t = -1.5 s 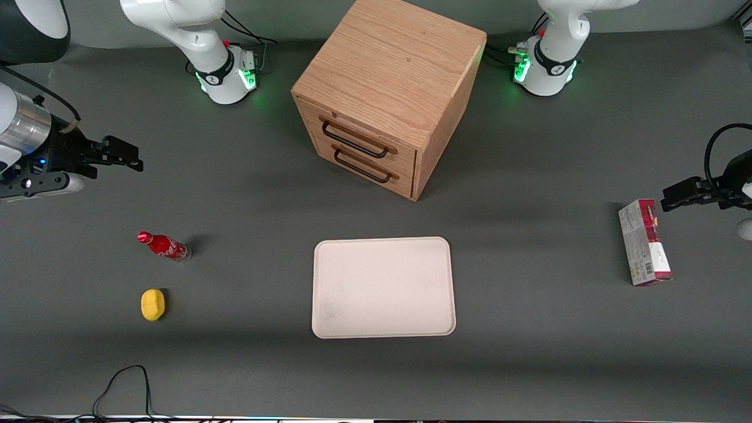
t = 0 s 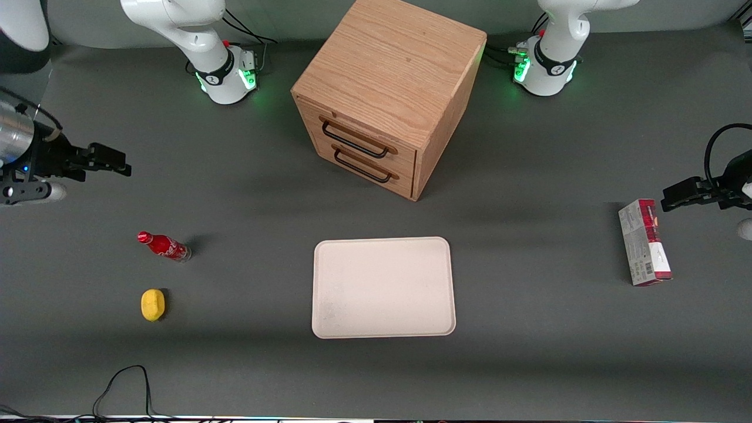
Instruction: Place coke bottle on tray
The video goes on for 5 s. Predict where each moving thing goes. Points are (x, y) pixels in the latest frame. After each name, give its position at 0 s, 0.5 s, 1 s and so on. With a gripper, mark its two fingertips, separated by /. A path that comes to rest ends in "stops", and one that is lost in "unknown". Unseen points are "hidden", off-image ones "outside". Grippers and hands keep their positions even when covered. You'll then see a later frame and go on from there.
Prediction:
red coke bottle: (167, 247) (167, 247) (167, 247) (167, 247) (167, 247) (167, 247) (167, 247) (167, 247) (160, 244) (127, 231) (122, 225)
gripper: (87, 177)/(129, 172) (59, 226)/(100, 223) (87, 244)/(125, 240) (120, 241)/(154, 237) (122, 235)/(156, 229) (127, 236)/(160, 230) (130, 238)/(163, 232) (142, 238)/(157, 235) (143, 238)/(154, 236) (100, 226)/(113, 224) (77, 216)/(91, 214)

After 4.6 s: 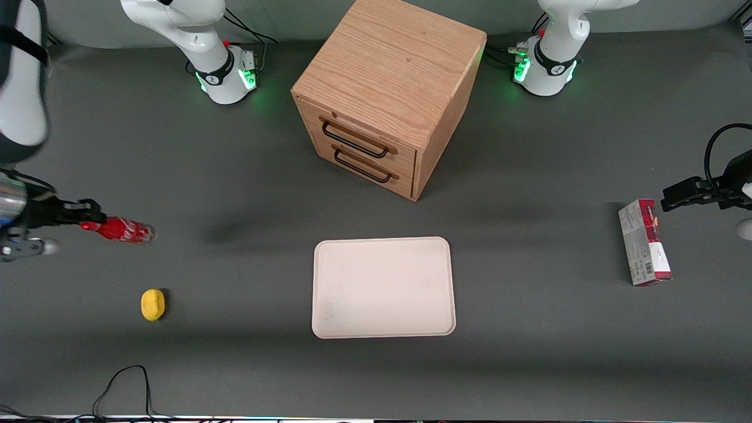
red coke bottle: (121, 229) (133, 228) (214, 256) (299, 295) (318, 310) stops
gripper: (90, 220)/(103, 218) (83, 218)/(97, 216) (196, 250)/(209, 251) (285, 288)/(297, 291) (305, 298)/(316, 300) (306, 297)/(318, 300) (294, 296)/(326, 304) (278, 282)/(315, 291) (195, 246)/(235, 247) (123, 177)/(163, 173) (122, 162)/(163, 156)

